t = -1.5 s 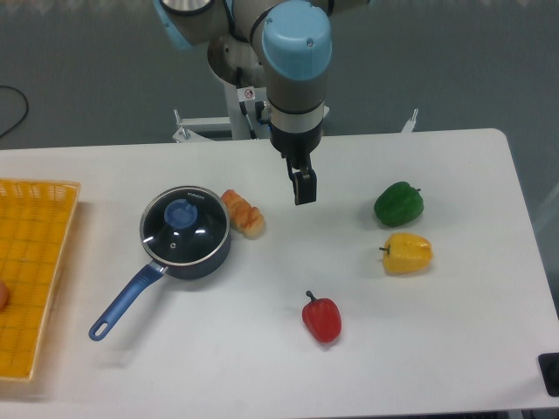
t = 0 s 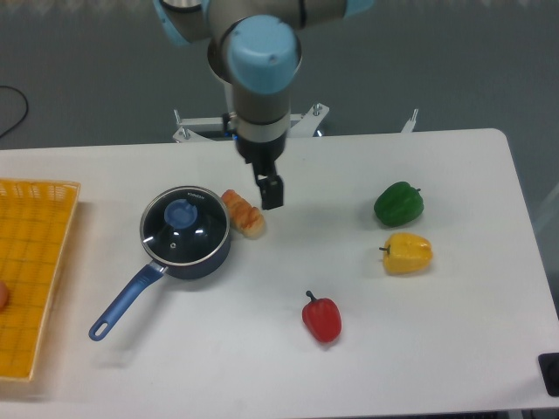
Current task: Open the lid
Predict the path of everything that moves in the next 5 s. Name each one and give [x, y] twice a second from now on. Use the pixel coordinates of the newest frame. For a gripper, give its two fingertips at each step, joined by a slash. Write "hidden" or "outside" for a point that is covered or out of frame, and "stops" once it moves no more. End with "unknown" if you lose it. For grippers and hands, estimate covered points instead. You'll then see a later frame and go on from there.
gripper: [271, 205]/[254, 163] [220, 226]/[211, 183] [196, 222]/[187, 180] [178, 240]/[179, 196] [170, 240]/[176, 197] [177, 234]/[184, 191] [178, 232]/[184, 189] [179, 231]/[184, 193] [182, 232]/[186, 194] [183, 231]/[185, 197] [183, 231]/[185, 200]

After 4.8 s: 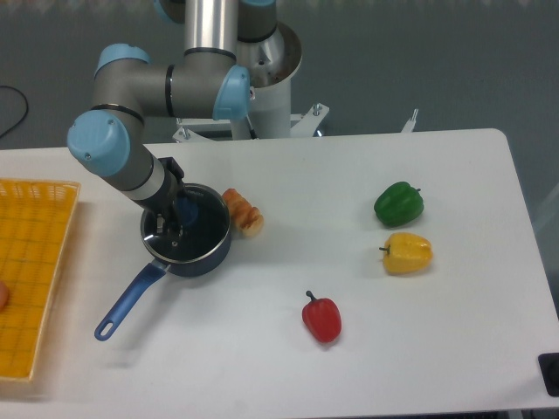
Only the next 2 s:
glass lid with blue knob: [186, 223] [185, 224] [187, 226] [191, 230] [196, 236]
gripper: [183, 231]/[185, 198] [183, 231]/[185, 200] [184, 231]/[186, 200] [192, 235]/[192, 204] [202, 241]/[201, 210]

